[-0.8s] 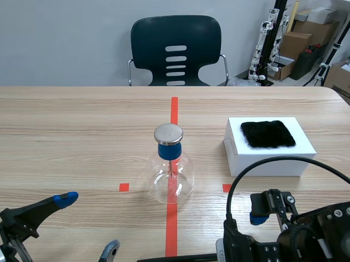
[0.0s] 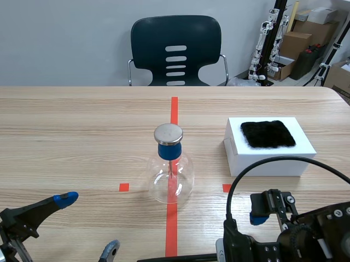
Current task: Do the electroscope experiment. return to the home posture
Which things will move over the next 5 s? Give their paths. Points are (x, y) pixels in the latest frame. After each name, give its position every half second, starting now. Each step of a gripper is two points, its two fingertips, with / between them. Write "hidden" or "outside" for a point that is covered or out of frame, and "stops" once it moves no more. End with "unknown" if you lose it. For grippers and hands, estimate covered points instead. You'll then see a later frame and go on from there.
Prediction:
left gripper: (77, 195)/(116, 242) (77, 195)/(116, 242) (65, 188)/(105, 235) (54, 194)/(94, 249) (31, 190)/(74, 257) (19, 170)/(62, 243) (12, 146)/(52, 225) (5, 126)/(43, 209) stops
right gripper: (253, 222)/(244, 261) (252, 210)/(243, 261) (268, 185)/(257, 261) (309, 149)/(289, 226) (329, 137)/(296, 219) (337, 138)/(293, 214) (343, 140)/(291, 207) (348, 141)/(288, 201) stops

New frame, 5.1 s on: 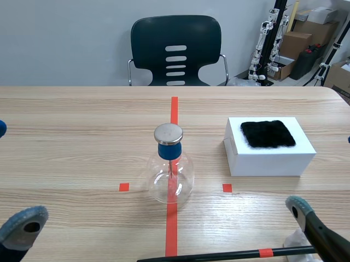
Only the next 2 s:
left gripper: (4, 126)/(43, 209) (9, 129)/(48, 211) (6, 120)/(45, 201) (3, 111)/(42, 192) (0, 103)/(39, 182)

